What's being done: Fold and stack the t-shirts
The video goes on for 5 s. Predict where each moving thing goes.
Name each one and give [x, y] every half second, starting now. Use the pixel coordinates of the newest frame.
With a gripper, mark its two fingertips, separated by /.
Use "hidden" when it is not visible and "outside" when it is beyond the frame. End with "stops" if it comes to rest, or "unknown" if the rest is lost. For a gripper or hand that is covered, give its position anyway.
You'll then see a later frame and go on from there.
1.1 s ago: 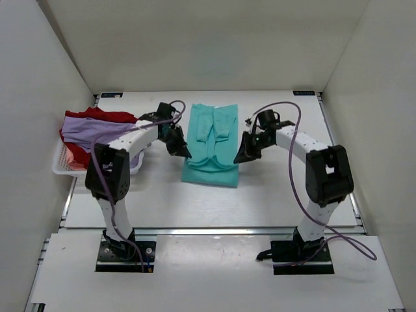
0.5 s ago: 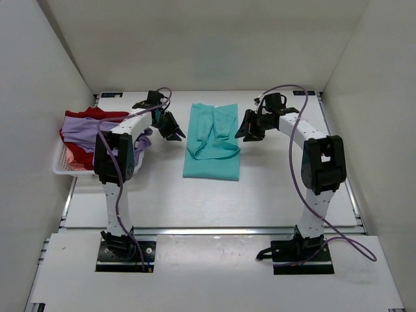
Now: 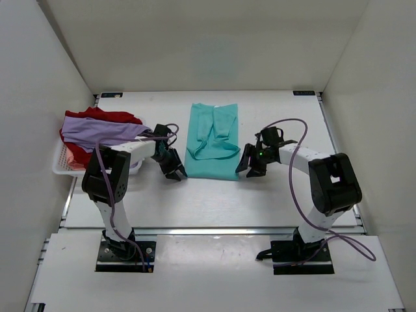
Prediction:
teal t-shirt: [213, 143] [213, 143] [213, 146] [210, 171] [210, 167] [210, 153] [210, 153] [212, 153] [254, 131] [303, 109] [302, 106]
robot's left gripper: [180, 179]/[186, 175] [186, 173]/[186, 173] [186, 162]/[186, 162] [179, 201]/[179, 201] [181, 178]/[181, 178] [178, 131]/[183, 125] [182, 139]/[187, 134] [176, 133]/[180, 128] [178, 154]/[183, 150] [184, 173]/[190, 170] [186, 180]/[192, 178]
robot's right gripper: [237, 171]/[247, 175] [233, 176]/[236, 177] [239, 165]/[240, 166] [242, 206]/[243, 207] [239, 177]/[240, 178] [230, 126]/[244, 134] [225, 144]/[244, 148] [227, 151]/[230, 151] [275, 126]/[277, 126] [323, 111]/[325, 111] [320, 106]/[323, 106]

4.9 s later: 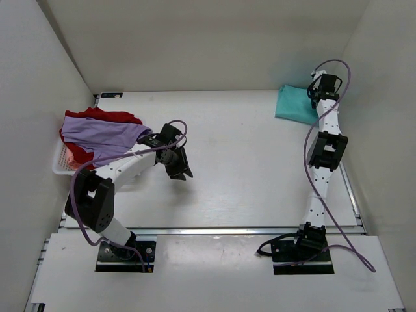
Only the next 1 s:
robot's left gripper: [186, 178]/[192, 176] [187, 182]/[193, 180] [181, 172]/[196, 167]
robot's right gripper: [318, 106]/[320, 105] [323, 103]/[335, 101] [299, 92]/[315, 89]

